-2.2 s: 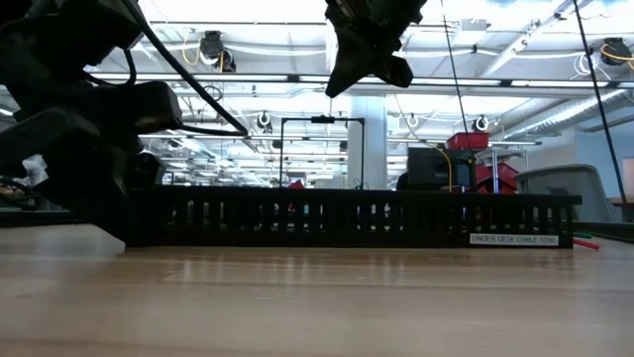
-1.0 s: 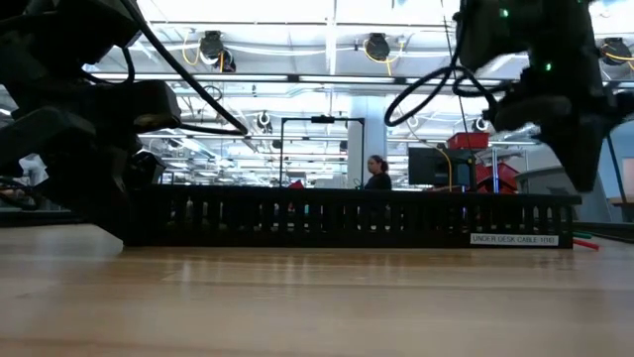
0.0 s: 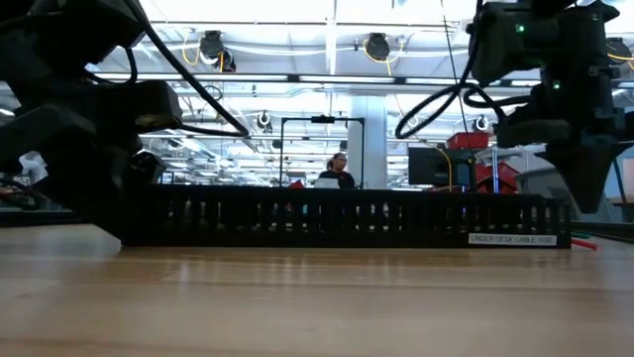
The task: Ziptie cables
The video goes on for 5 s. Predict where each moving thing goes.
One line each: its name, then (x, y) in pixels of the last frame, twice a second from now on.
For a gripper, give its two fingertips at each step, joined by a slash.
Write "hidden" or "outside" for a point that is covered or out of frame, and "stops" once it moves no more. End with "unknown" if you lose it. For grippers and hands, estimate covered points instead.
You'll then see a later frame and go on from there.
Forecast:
black slotted cable duct: (351, 218) (342, 218) (334, 217) (325, 217) (325, 217) (325, 217) (325, 217) (321, 217) (318, 217) (332, 217) (354, 218)
black cable duct cover: (327, 194) (318, 194) (309, 194) (300, 194) (300, 194) (300, 194) (304, 194) (321, 194) (321, 194) (334, 194) (356, 195)
bundle of coloured wires: (367, 228) (357, 228) (347, 227) (338, 227) (338, 227) (338, 227) (337, 227) (329, 227) (326, 227) (337, 227) (357, 228)
robot's left gripper: (149, 256)/(124, 261) (142, 225)/(110, 227) (130, 235)/(96, 225) (153, 162)/(132, 152) (51, 180)/(24, 182) (71, 200)/(71, 201) (86, 201)/(86, 201) (112, 213)/(112, 213) (113, 225)/(113, 225) (123, 215)/(123, 215) (112, 211)/(112, 211)
robot's right gripper: (591, 212)/(591, 212) (566, 201)/(566, 201) (539, 200)/(549, 200) (530, 198)/(545, 196) (583, 196)/(585, 195) (576, 207)/(576, 207) (554, 244)/(554, 244) (517, 245)/(517, 245) (517, 248)/(517, 248) (527, 244)/(527, 244) (562, 242)/(562, 242)

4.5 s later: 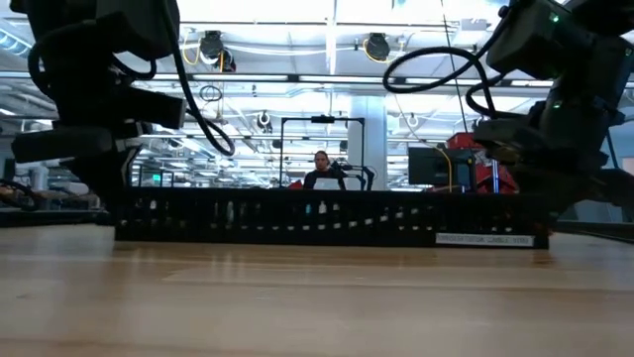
black slotted cable duct: (332, 217) (354, 218) (370, 218) (379, 219) (387, 219) (392, 219) stops
black cable duct cover: (334, 194) (356, 195) (372, 195) (380, 196) (388, 196) stops
bundle of coloured wires: (337, 227) (357, 228) (372, 228) (381, 229) (390, 229) (395, 229) stops
robot's left gripper: (123, 215)/(123, 215) (112, 211)/(112, 211) (257, 113)/(257, 113) (251, 24)/(251, 24) (198, 77)/(198, 77) (200, 88)/(200, 88) (191, 141)/(191, 141) (188, 111)/(188, 111) (163, 36)/(163, 36) (161, 34)/(161, 34) (145, 72)/(145, 72)
robot's right gripper: (527, 244)/(527, 244) (562, 242)/(562, 242) (535, 191)/(535, 191) (418, 25)/(418, 25) (424, 10)/(424, 10) (489, 39)/(489, 39) (481, 139)/(481, 139) (484, 117)/(484, 117) (487, 94)/(487, 94) stops

